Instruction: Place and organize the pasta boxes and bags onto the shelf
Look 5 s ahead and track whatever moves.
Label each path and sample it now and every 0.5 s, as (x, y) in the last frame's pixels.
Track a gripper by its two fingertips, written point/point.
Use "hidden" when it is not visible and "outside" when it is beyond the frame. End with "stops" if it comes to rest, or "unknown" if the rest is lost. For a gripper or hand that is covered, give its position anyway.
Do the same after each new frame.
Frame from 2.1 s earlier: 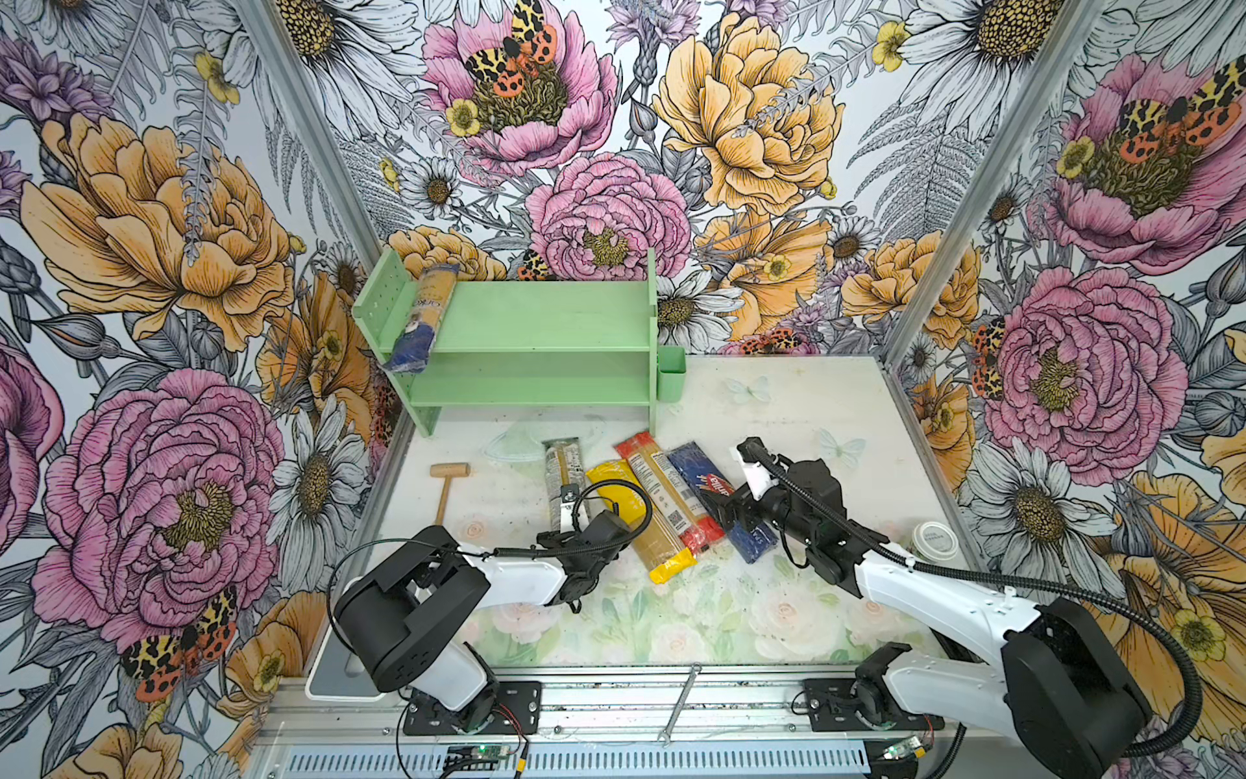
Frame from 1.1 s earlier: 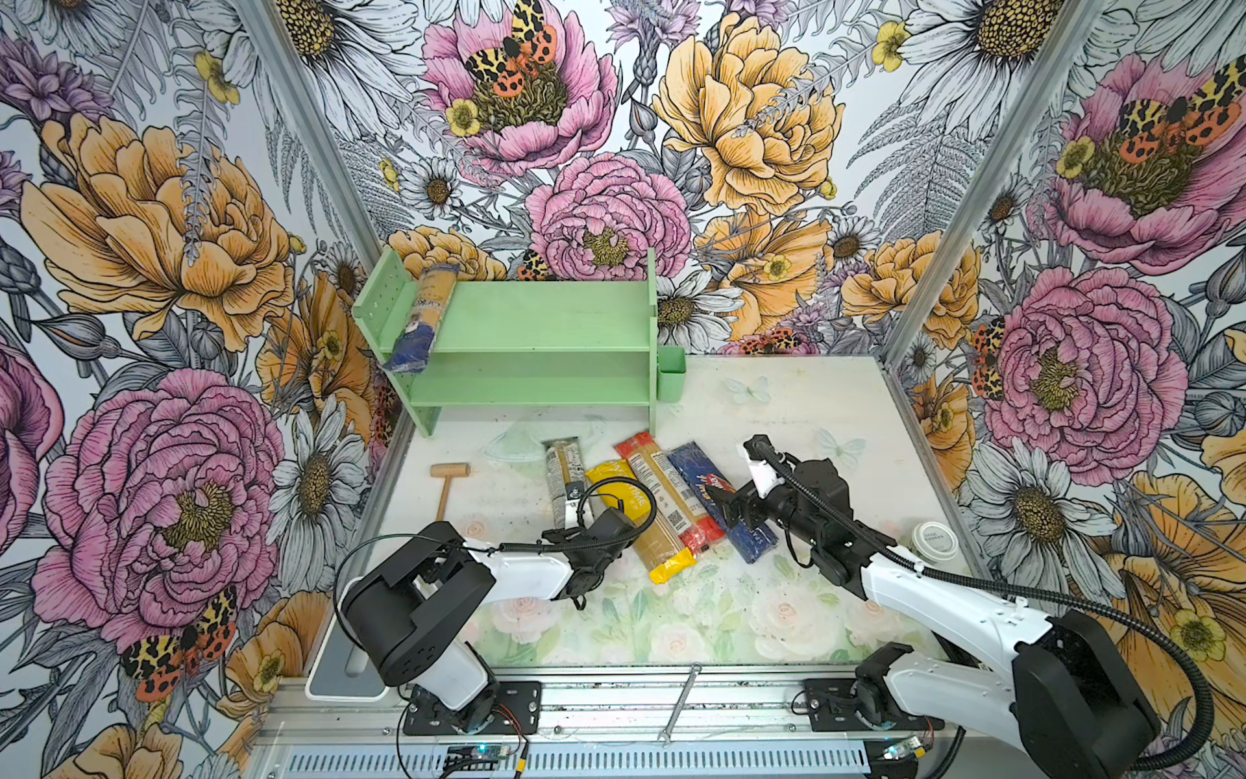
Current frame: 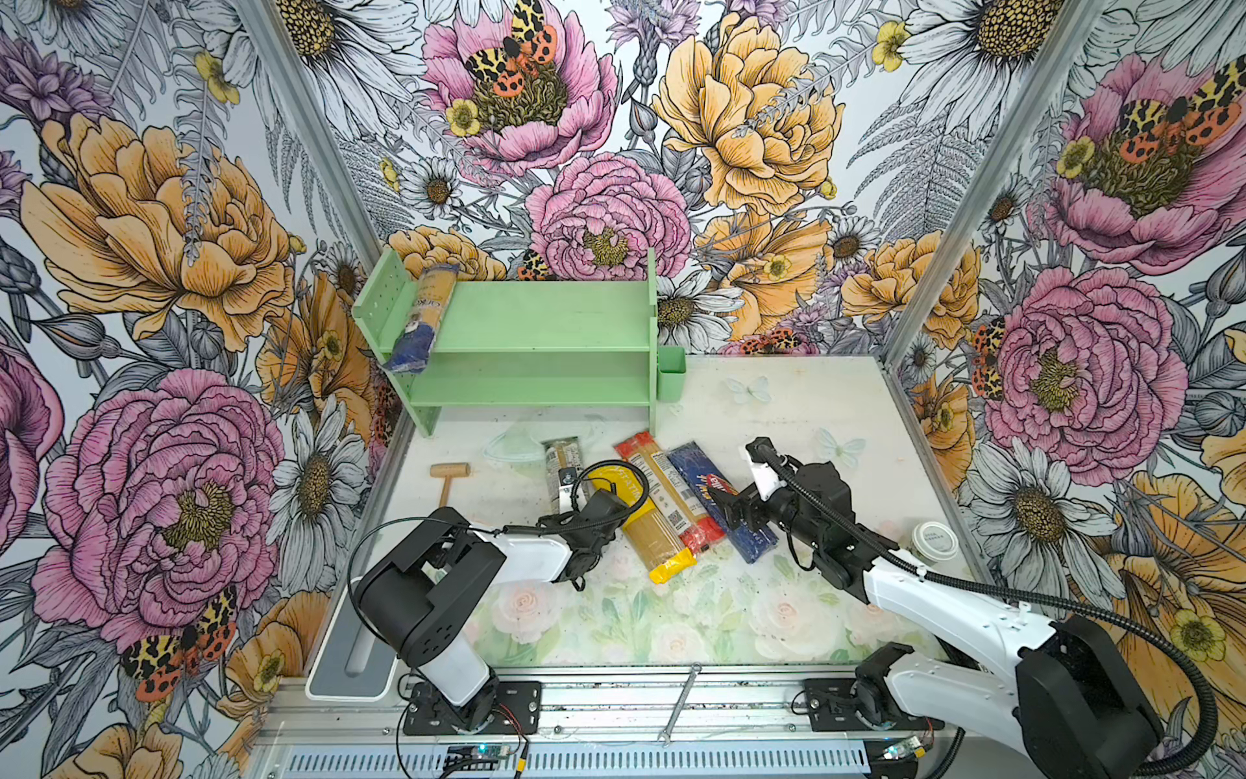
clear spaghetti bag with blue end: (568, 502) (568, 495) (570, 489) (575, 489) (579, 489) (581, 491) (582, 493) (582, 490) (580, 486) stops
robot's left gripper: (554, 523)/(596, 514) (567, 516)/(584, 513) (571, 510)/(584, 507) (582, 500)/(594, 497) (578, 511)/(591, 509) (575, 514)/(587, 511) (575, 512)/(588, 509) (576, 506)/(589, 503) stops
robot's right gripper: (709, 488)/(749, 460) (710, 488)/(749, 459) (709, 489)/(748, 461) (698, 478)/(736, 452) (694, 471)/(732, 446) (694, 472)/(733, 447) (694, 470)/(733, 446) (683, 475)/(720, 451) (684, 465)/(723, 439) stops

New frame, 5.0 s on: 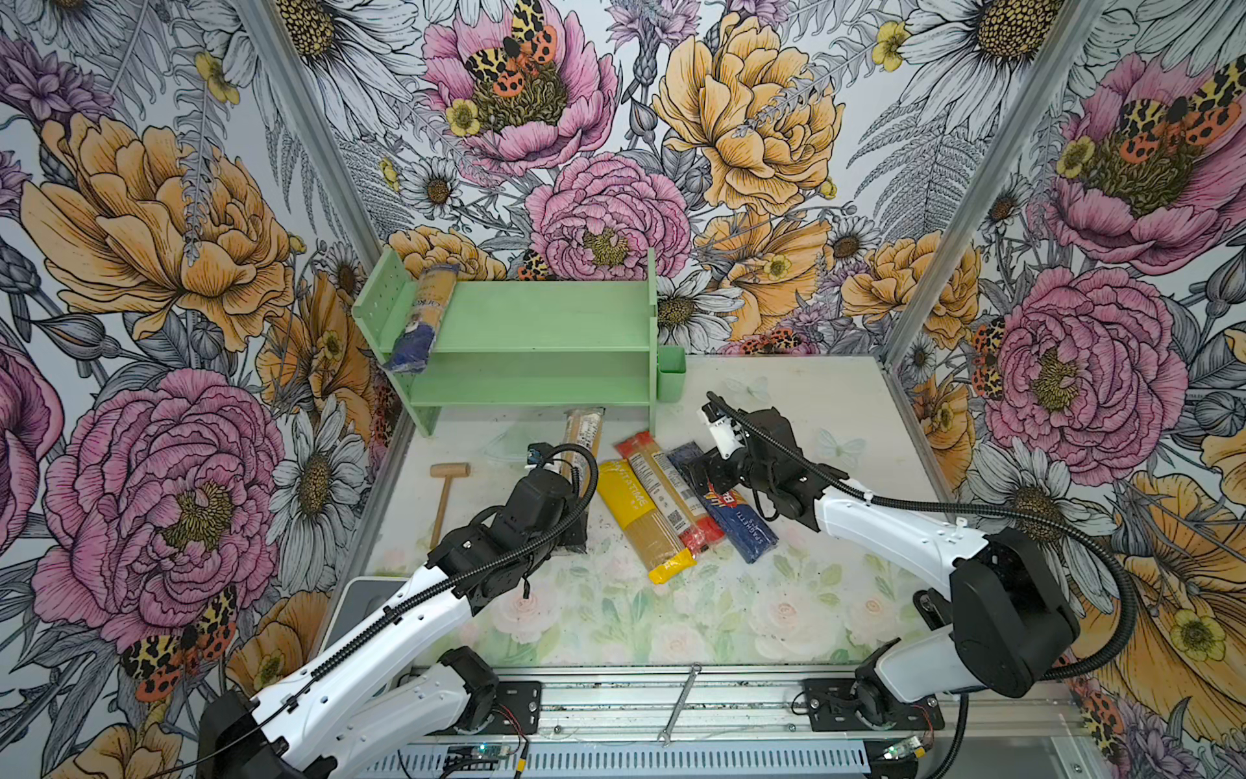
clear spaghetti bag with blue end: (576, 479) (578, 457) (576, 450) (567, 432) (554, 383) (544, 338) (533, 318) (518, 304) (502, 291) (492, 288) (489, 295)
robot's left gripper: (567, 504)/(581, 503) (567, 484)/(582, 484) (565, 476)/(580, 476) (557, 459)/(573, 459) (548, 410)/(565, 410) (533, 367)/(550, 367) (523, 348)/(541, 348) (508, 336)/(525, 335) (494, 320)/(511, 319) (484, 316)/(500, 314) (480, 322)/(495, 320)

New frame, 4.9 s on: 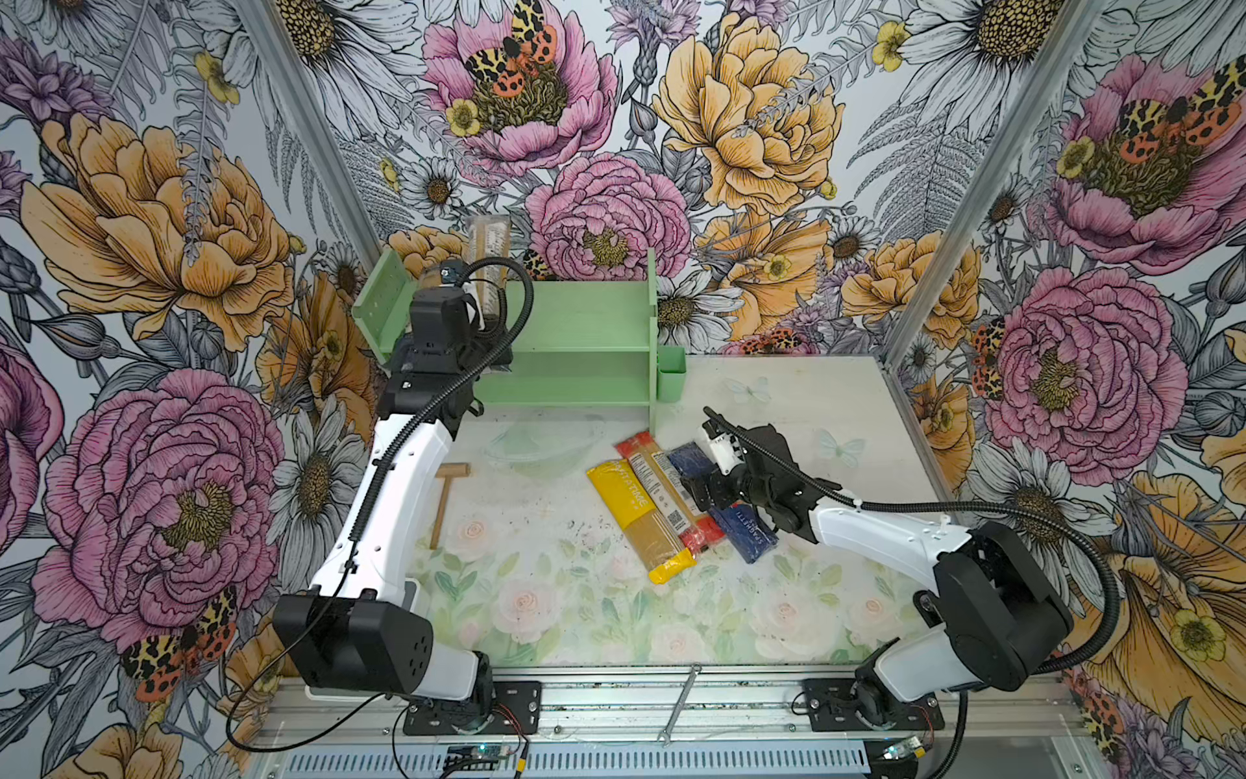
clear spaghetti bag with blue end: (489, 294) (492, 302) (496, 299) (503, 293) (505, 297) (506, 301) stops
robot's left gripper: (481, 321)/(496, 320) (483, 328)/(497, 327) (490, 329)/(504, 327) (497, 315)/(511, 314) (504, 320)/(517, 319) stops
robot's right gripper: (682, 481)/(720, 456) (689, 486)/(728, 461) (692, 488)/(732, 463) (693, 489)/(733, 464) (693, 490)/(733, 465) stops

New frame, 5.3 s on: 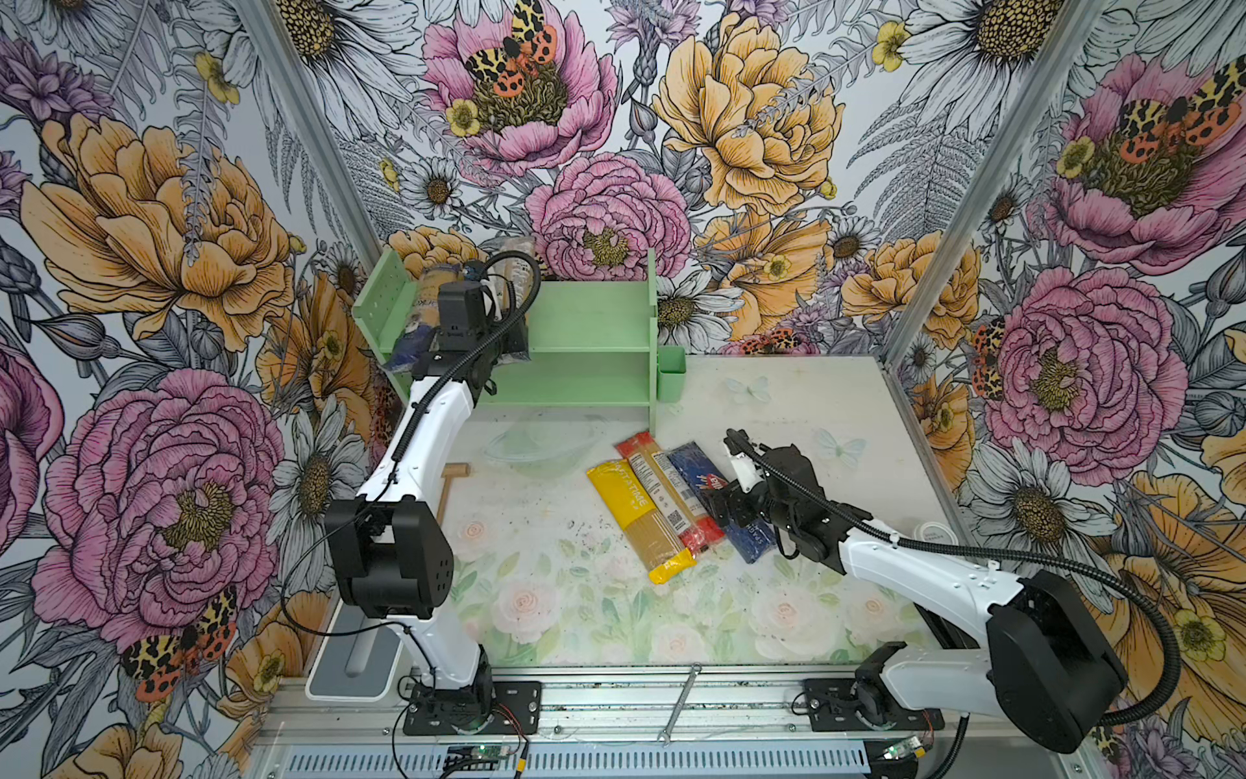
robot's left gripper: (502, 319)/(523, 316) (500, 314)/(523, 311) (500, 310)/(525, 307) (497, 298)/(528, 294) (505, 296)/(552, 295) (527, 321)/(577, 323) (547, 355)/(599, 360) (551, 391)/(600, 393) (552, 431)/(599, 429) (545, 460)/(592, 457) (530, 472)/(577, 466)
robot's right gripper: (702, 492)/(743, 467) (702, 493)/(744, 468) (702, 493)/(744, 468) (703, 493)/(744, 468) (705, 492)/(746, 466) (710, 482)/(754, 457) (700, 472)/(744, 446) (677, 493)/(719, 464) (665, 533)/(698, 495) (677, 531)/(711, 494) (656, 538)/(690, 501)

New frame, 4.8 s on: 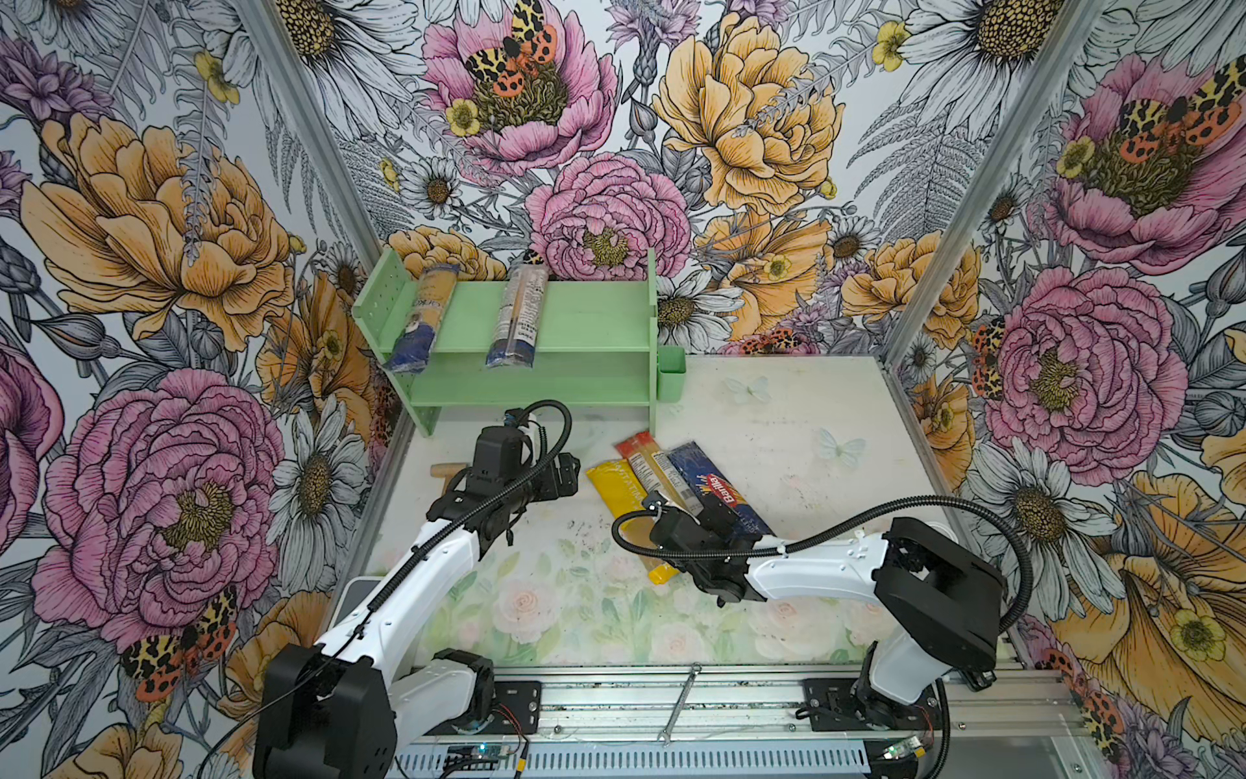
yellow spaghetti bag: (637, 520) (620, 521) (609, 522) (609, 522) (609, 522) (609, 522) (609, 522) (605, 524) (604, 524) (604, 524) (586, 489)
robot's left gripper: (532, 471)/(579, 465) (528, 475)/(575, 468) (533, 483)/(579, 476) (530, 488)/(575, 480) (527, 492)/(572, 483) stops
robot's right gripper: (674, 535)/(707, 498) (630, 546)/(664, 508) (621, 536)/(661, 499) (608, 543)/(649, 510) (597, 546)/(639, 516) (629, 543)/(671, 510) (632, 570)/(669, 531) (621, 582)/(654, 540) (623, 607)/(649, 559) (610, 586)/(639, 542) (594, 544)/(627, 507)

